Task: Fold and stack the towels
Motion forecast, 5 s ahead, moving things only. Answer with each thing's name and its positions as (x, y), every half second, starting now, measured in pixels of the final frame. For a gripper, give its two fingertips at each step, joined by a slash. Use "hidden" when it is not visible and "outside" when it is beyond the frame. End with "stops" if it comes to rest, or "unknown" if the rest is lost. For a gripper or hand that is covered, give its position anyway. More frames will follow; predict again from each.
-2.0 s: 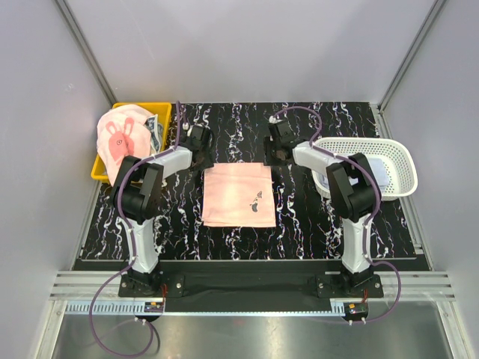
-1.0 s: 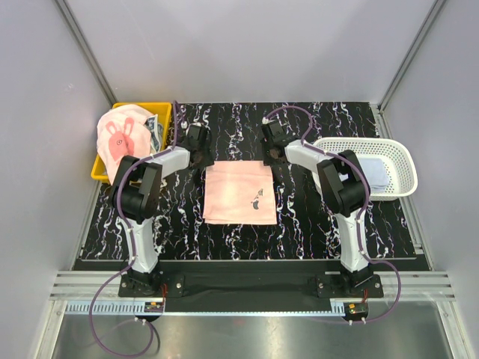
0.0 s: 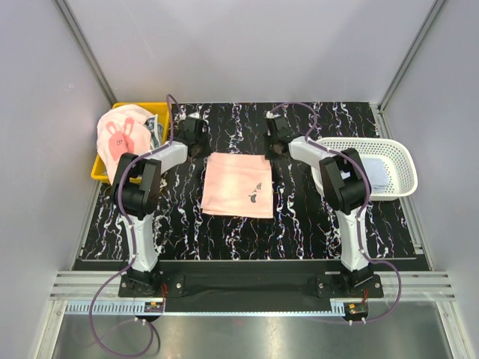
peach towel with small print: (238, 185) (236, 169) (236, 178) (235, 182) (235, 185) (236, 187) (236, 189) stops
robot's left gripper: (209, 152)/(209, 152) (208, 137)/(208, 137) (201, 155)/(201, 155) (200, 170)/(200, 170) (198, 173)/(198, 173) (201, 186)/(201, 186) (198, 187)/(202, 186) (211, 182)/(213, 181) (208, 192)/(209, 192) (205, 186)/(207, 185) (238, 179)/(241, 178)
robot's right gripper: (268, 157)/(268, 157) (268, 140)/(268, 140) (266, 155)/(266, 155) (265, 170)/(265, 170) (265, 175)/(265, 175) (266, 182)/(267, 182) (266, 186)/(271, 186) (256, 185)/(261, 186) (259, 199)/(264, 199) (266, 186)/(274, 187) (261, 189)/(274, 190)

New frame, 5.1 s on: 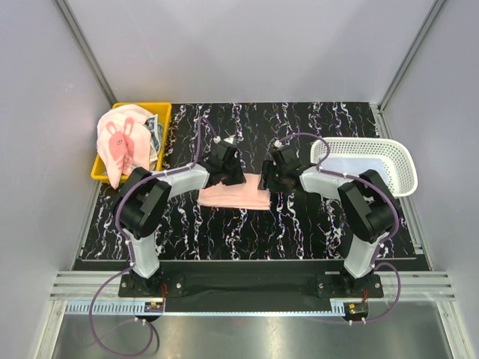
peach towel with small print: (235, 191) (234, 191) (245, 189) (272, 184) (312, 172) (335, 163) (345, 165) (349, 167) (351, 167) stops
robot's left gripper: (242, 181)/(245, 180) (239, 182)/(242, 181) (235, 177)/(240, 176) (210, 170)/(215, 170) (204, 191)/(209, 191) (200, 197)/(205, 198) (200, 198)/(205, 200) (200, 199)/(206, 200) (196, 196)/(204, 198) (158, 159)/(169, 155) (125, 159)/(136, 151)
robot's right gripper: (259, 188)/(272, 189) (257, 187)/(263, 188) (265, 189)/(265, 189) (297, 175)/(297, 175) (334, 167)/(334, 167) (365, 156)/(365, 156) (372, 156)/(372, 156) (372, 161)/(379, 161) (364, 149)/(390, 157) (272, 164)/(296, 166) (264, 172)/(287, 174)

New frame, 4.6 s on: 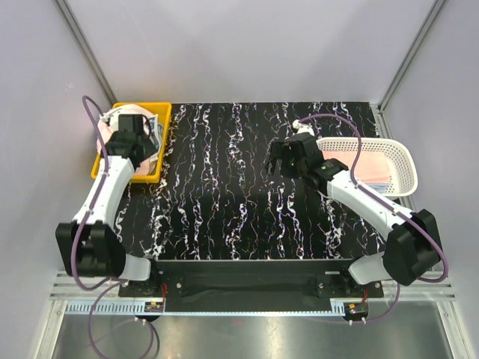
pink rabbit towel: (124, 141) (125, 141) (128, 141) (139, 140) (179, 172) (219, 213) (222, 216) (222, 216) (222, 216) (218, 214) (216, 218)
robot's left gripper: (135, 159)/(148, 151) (126, 160)/(135, 154) (123, 151)/(123, 151) (134, 130)/(134, 130) (194, 157)/(194, 157) (237, 238)/(242, 238) (189, 188)/(199, 182) (187, 183)/(195, 178) (189, 182)/(190, 181) (183, 169)/(183, 169) (175, 175)/(175, 175)
robot's right gripper: (267, 167)/(290, 169) (264, 174)/(286, 175) (262, 178)/(284, 178) (264, 176)/(286, 176) (272, 170)/(296, 171) (265, 170)/(288, 172) (246, 177)/(266, 178) (232, 168)/(249, 169) (230, 172)/(247, 173) (227, 173)/(244, 173) (218, 172)/(235, 172)

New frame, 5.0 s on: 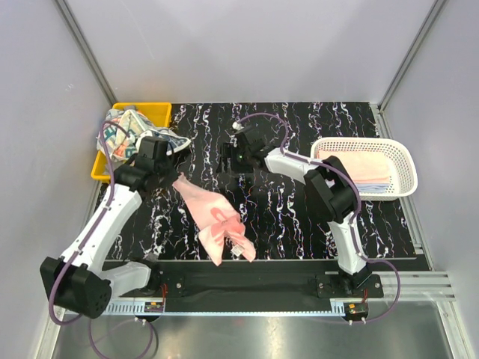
pink rabbit towel: (216, 218) (220, 206) (219, 214) (219, 218) (219, 218) (219, 217) (219, 215) (214, 192) (211, 177) (229, 177) (245, 170)
robot's left gripper: (175, 175)/(175, 175) (195, 140)/(195, 140) (176, 223)/(176, 223) (178, 215)/(178, 215) (177, 214)/(177, 214) (177, 212)/(177, 212) (176, 197)/(176, 197) (161, 153)/(161, 153) (157, 146)/(157, 146) (168, 127)/(168, 127) (212, 113)/(212, 113)
robot's right gripper: (218, 172)/(235, 172) (235, 164)/(251, 167) (233, 163)/(250, 165) (229, 180)/(240, 179) (226, 183)/(236, 182) (223, 189)/(231, 188) (225, 187)/(225, 187) (248, 140)/(248, 140) (270, 138)/(270, 138) (276, 126)/(276, 126) (277, 116)/(277, 116)

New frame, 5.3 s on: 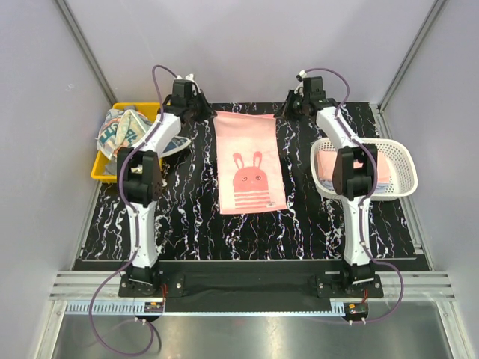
pink rabbit towel: (249, 163) (250, 172) (250, 181) (250, 184) (250, 185) stops
robot's left gripper: (214, 114)/(214, 114) (219, 151)/(219, 151) (218, 173)/(218, 173) (218, 177)/(218, 177) (217, 182)/(217, 182) (219, 192)/(219, 192) (219, 196)/(219, 196) (218, 189)/(218, 189) (213, 208)/(219, 207) (220, 193)/(225, 193) (228, 210)/(231, 209)
robot's right gripper: (276, 117)/(276, 117) (283, 149)/(283, 149) (284, 176)/(284, 176) (284, 174)/(284, 174) (284, 183)/(284, 183) (284, 189)/(284, 189) (284, 193)/(284, 193) (285, 186)/(285, 186) (284, 202)/(289, 203) (284, 192)/(291, 194) (277, 203)/(281, 204)

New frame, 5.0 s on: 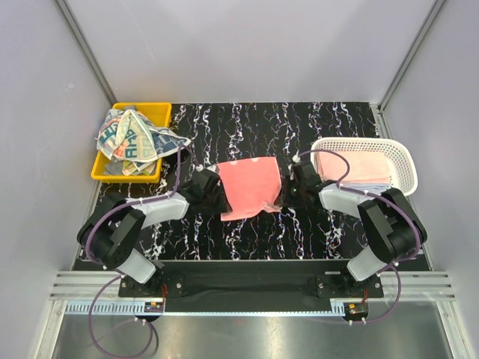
pink rabbit towel: (249, 188) (245, 197) (243, 202) (243, 201) (243, 200) (243, 199) (244, 198) (244, 197) (243, 194) stops
robot's left gripper: (227, 210)/(231, 209) (207, 222)/(211, 222) (206, 165)/(211, 164) (209, 169)/(216, 167) (210, 173)/(216, 172) (205, 173)/(212, 172) (207, 172)/(214, 171) (213, 169)/(216, 169) (215, 166)/(215, 166) (214, 155)/(214, 155) (207, 167)/(207, 167)
robot's right gripper: (275, 204)/(279, 204) (275, 228)/(281, 229) (272, 183)/(280, 185) (274, 180)/(282, 181) (271, 173)/(278, 174) (272, 171)/(279, 171) (272, 170)/(277, 170) (274, 170)/(275, 170) (273, 169)/(273, 169) (274, 162)/(274, 162) (277, 171)/(277, 171)

